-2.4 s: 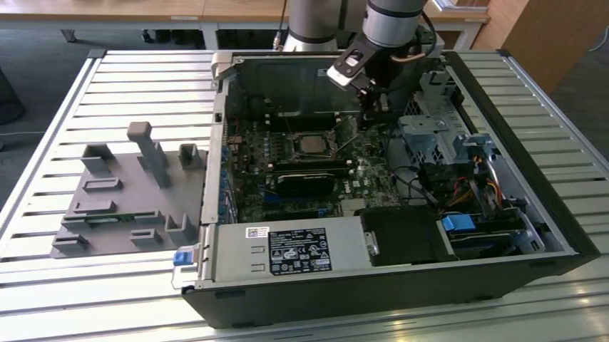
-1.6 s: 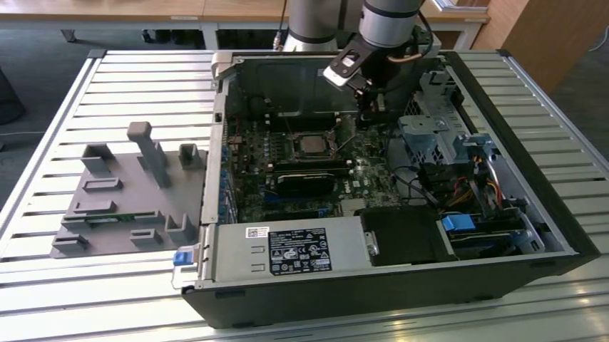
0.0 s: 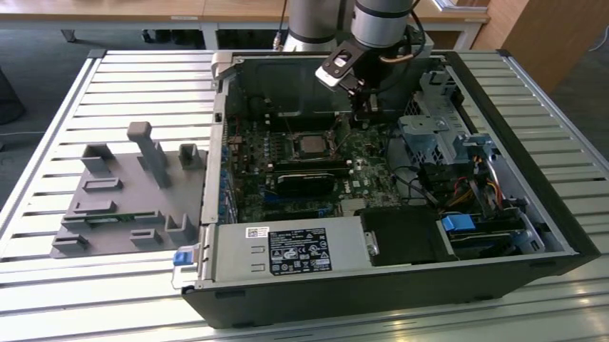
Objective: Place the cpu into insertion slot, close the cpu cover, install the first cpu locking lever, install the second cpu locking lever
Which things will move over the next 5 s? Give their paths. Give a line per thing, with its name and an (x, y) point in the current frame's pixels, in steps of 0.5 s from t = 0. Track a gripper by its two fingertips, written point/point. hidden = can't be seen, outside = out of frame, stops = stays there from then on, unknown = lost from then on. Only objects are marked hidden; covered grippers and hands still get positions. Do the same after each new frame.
gripper: (360, 140)/(360, 140) (357, 140)/(357, 140) (355, 140)/(355, 140) (353, 141)/(353, 140) (352, 141)/(352, 140) (351, 141)/(351, 141) (350, 141)/(350, 141) (349, 142)/(349, 141) stops

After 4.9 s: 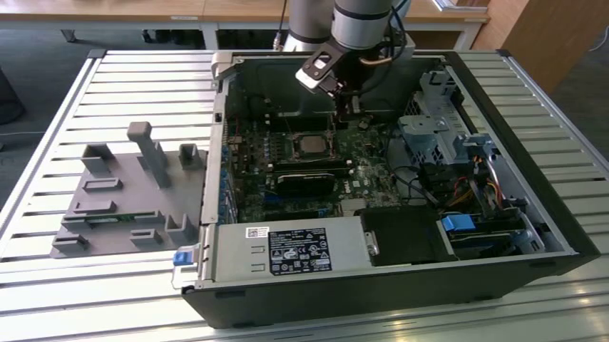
metal cpu locking lever: (335, 138) (332, 138) (328, 138) (326, 139) (324, 141) (321, 142) (319, 143) (318, 145) (316, 148) stops
gripper: (345, 142)/(345, 142) (343, 144)/(343, 143) (339, 146)/(339, 146) (328, 150)/(328, 149) (326, 152)/(326, 152) (320, 154)/(320, 154) (315, 155)/(315, 155) (311, 157)/(311, 156) stops

